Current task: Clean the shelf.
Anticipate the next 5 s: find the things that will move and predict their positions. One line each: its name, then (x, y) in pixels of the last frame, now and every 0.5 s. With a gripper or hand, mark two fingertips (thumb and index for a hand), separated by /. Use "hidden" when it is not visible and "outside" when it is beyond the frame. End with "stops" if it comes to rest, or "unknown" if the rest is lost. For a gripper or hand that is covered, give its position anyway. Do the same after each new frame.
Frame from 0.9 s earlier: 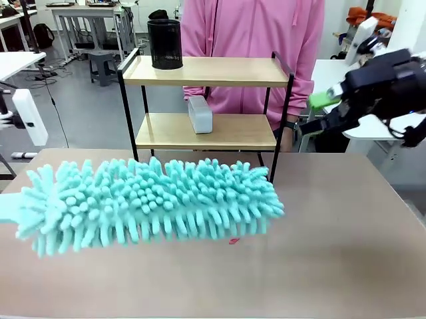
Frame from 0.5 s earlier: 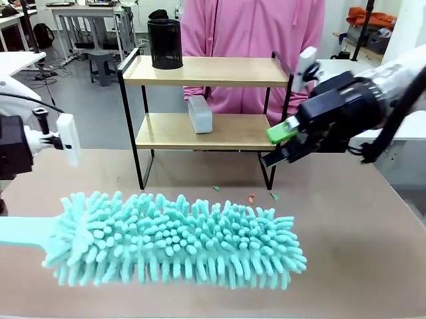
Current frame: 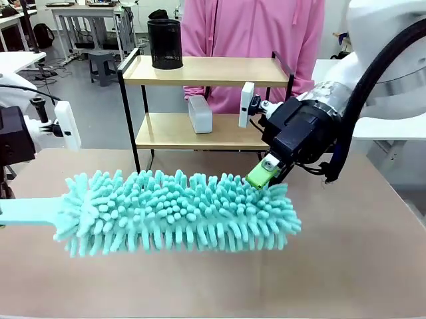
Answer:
turquoise microfiber duster: (121, 212) (132, 208) (135, 207) (137, 206) (138, 206) (140, 206) (146, 203) (165, 180) (238, 123) (370, 55) (391, 110)
robot's left gripper: outside outside/(3, 226) (3, 219)/(8, 226) (5, 216)/(10, 223) (11, 216)/(15, 222) (7, 210)/(18, 225) (11, 178)/(34, 211) (33, 123)/(47, 162) (36, 126)/(47, 162) stops
robot's right gripper: (243, 208)/(249, 181) (245, 210)/(253, 181) (243, 212)/(246, 201) (246, 211)/(246, 210) (247, 214)/(248, 209) (247, 214)/(248, 209) (247, 213)/(248, 208) (255, 200)/(257, 195) (318, 124)/(323, 117) outside outside

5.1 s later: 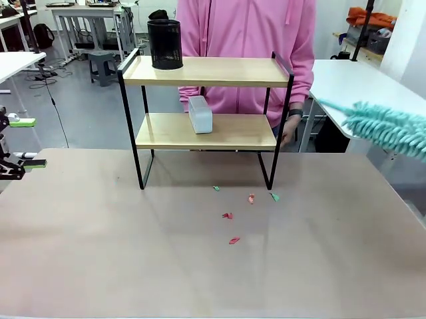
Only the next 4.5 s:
turquoise microfiber duster: (390, 127) (387, 135) (387, 133) (386, 131) (377, 129) (343, 88) (283, 30) (255, 34) (252, 34) (252, 36)
human hand: (282, 138)/(278, 148) (305, 136)/(308, 142) (324, 124)/(321, 131) (343, 111)/(335, 119) (337, 108)/(329, 117) (317, 92)/(312, 100) (280, 70)/(278, 76) (258, 76)/(256, 84) (256, 80)/(254, 87) (256, 81)/(254, 88)
robot's left gripper: (35, 126)/(45, 163) (35, 126)/(45, 163) (35, 126)/(45, 163) (35, 126)/(45, 163) (35, 126)/(45, 163) (35, 126)/(45, 163) (41, 124)/(51, 160) (112, 114)/(119, 149) stops
robot's right gripper: outside (420, 150)/(422, 142) (422, 149)/(424, 141) (423, 161)/outside outside outside (405, 161)/(417, 114) (314, 156)/(317, 115) (326, 154)/(329, 113) (326, 155)/(330, 113)

